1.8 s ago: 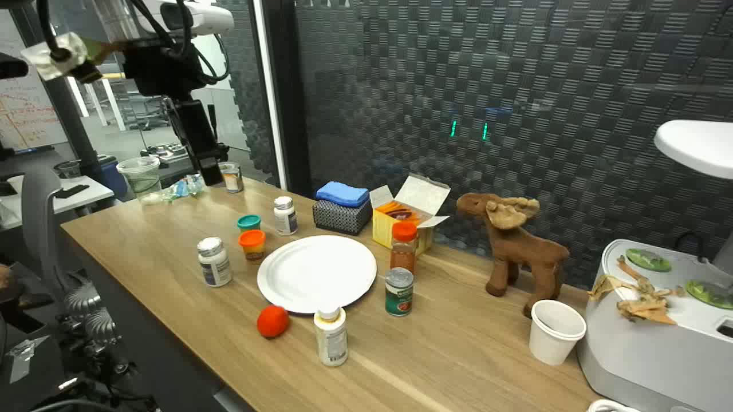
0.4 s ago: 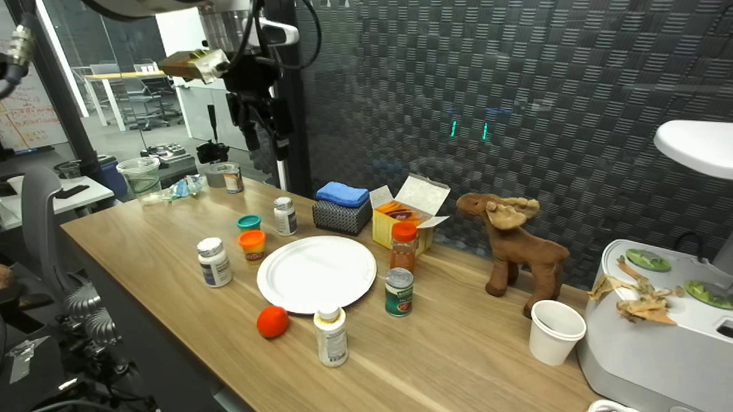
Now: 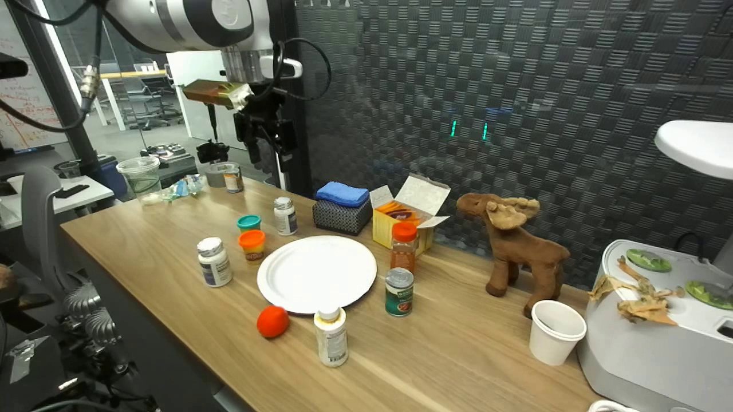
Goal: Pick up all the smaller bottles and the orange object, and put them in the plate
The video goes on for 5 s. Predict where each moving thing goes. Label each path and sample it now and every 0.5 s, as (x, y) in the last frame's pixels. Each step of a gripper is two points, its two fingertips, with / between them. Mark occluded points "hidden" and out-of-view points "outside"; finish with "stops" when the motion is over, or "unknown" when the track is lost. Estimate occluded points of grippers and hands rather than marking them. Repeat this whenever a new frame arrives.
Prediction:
small white pill bottle: (285, 216) (285, 216) (285, 216) (285, 216) (285, 216) (288, 212) (300, 200) (318, 199) (331, 231) (334, 236) (337, 241)
gripper: (286, 171)/(258, 163) (297, 184)/(269, 178) (293, 195)/(265, 187) (288, 202)/(260, 194) (292, 208)/(265, 199) (293, 210)/(278, 205) (305, 187)/(293, 182) (321, 191)/(309, 186) (337, 226)/(326, 219) (342, 240)/(332, 232) (350, 220)/(332, 206)

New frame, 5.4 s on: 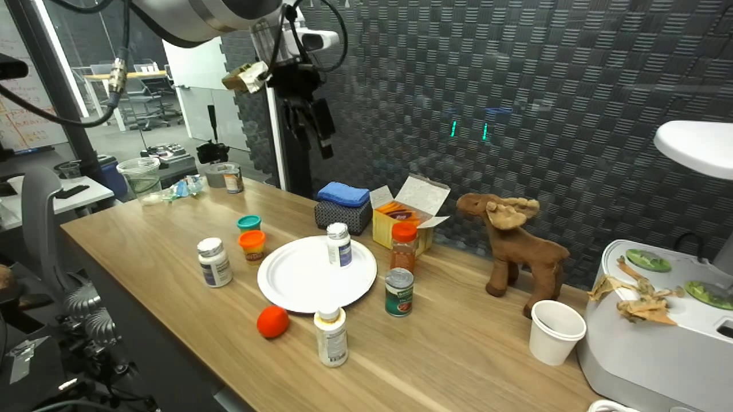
green tub with teal lid: (251, 229) (251, 229) (251, 229) (251, 229) (251, 229) (250, 229) (251, 222) (265, 209) (285, 219) (300, 243) (309, 249)
gripper: (329, 158)/(308, 151) (295, 168)/(271, 164) (296, 172)/(272, 168) (270, 189)/(242, 184) (260, 212)/(231, 204) (262, 232)/(233, 224) (256, 231)/(241, 227) (272, 208)/(260, 203) (286, 224)/(279, 217) (301, 253)/(296, 243) (310, 256)/(305, 245)

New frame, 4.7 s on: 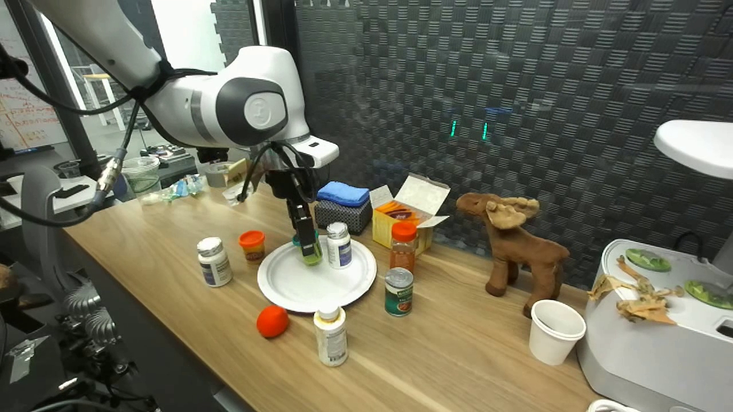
yellow tub with orange lid: (253, 245) (253, 245) (253, 245) (253, 245) (253, 245) (254, 245) (255, 245) (256, 245) (263, 247) (272, 249) (283, 252)
gripper: (309, 256)/(304, 245) (309, 258)/(305, 246) (311, 255)/(305, 239) (289, 233)/(283, 216) (252, 237)/(249, 220) (244, 248)/(242, 230) (252, 250)/(250, 233) (259, 247)/(256, 237) (259, 239)/(257, 228) (270, 248)/(270, 235) (286, 251)/(286, 237)

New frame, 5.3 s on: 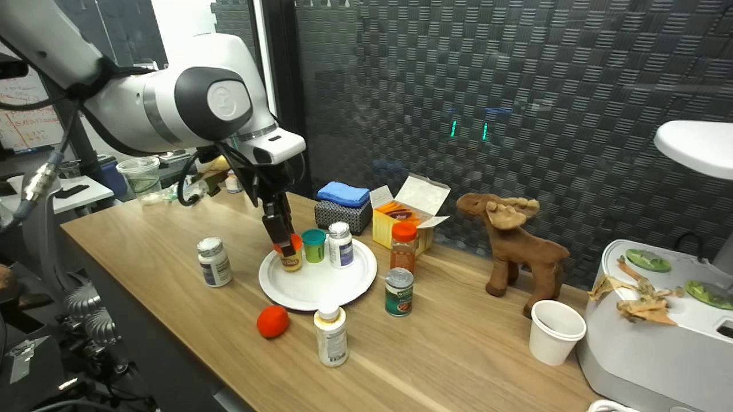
white bottle with purple label: (214, 262) (214, 262) (214, 262) (214, 262) (214, 262) (214, 262) (214, 262) (215, 263) (218, 264) (221, 256) (256, 249)
gripper: (291, 253)/(291, 240) (298, 252)/(297, 239) (283, 242)/(280, 223) (231, 241)/(236, 223) (194, 252)/(203, 230) (206, 256)/(214, 228) (209, 257)/(217, 227) (204, 261)/(211, 241) (205, 263)/(211, 249) (207, 249)/(214, 237) (245, 242)/(249, 229)

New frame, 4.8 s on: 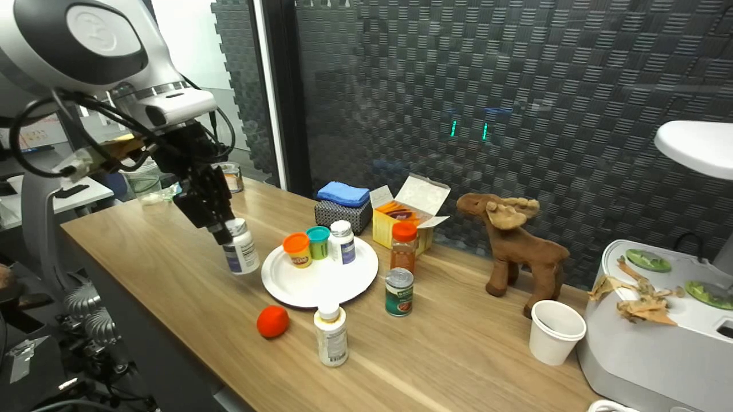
white bottle with purple label: (239, 247) (279, 252) (295, 262) (301, 259) stops
gripper: (226, 240)/(232, 228) (270, 249)/(272, 235) (287, 259)/(287, 244) (294, 256)/(292, 242) (293, 255)/(289, 232) (288, 252)/(291, 221) (258, 261)/(271, 224) (255, 266)/(269, 228) (267, 315)/(285, 271) (261, 343)/(278, 296) (271, 335)/(281, 305)

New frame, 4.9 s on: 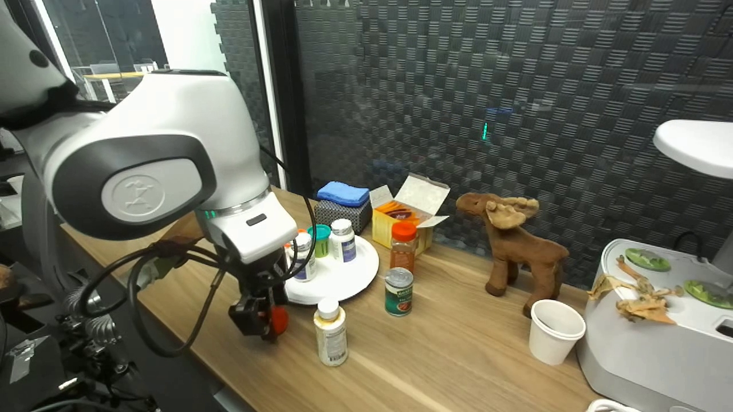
orange ball: (273, 320) (275, 316) (277, 295) (291, 271) (301, 265) (299, 277) stops
gripper: (269, 337)/(280, 303) (275, 328)/(282, 305) (278, 308)/(283, 285) (291, 284)/(294, 263) (304, 279)/(306, 259) (302, 290)/(304, 270) (304, 288)/(306, 268) (303, 294)/(306, 256) (309, 284)/(311, 244) (315, 264)/(314, 225) (318, 263)/(313, 226)

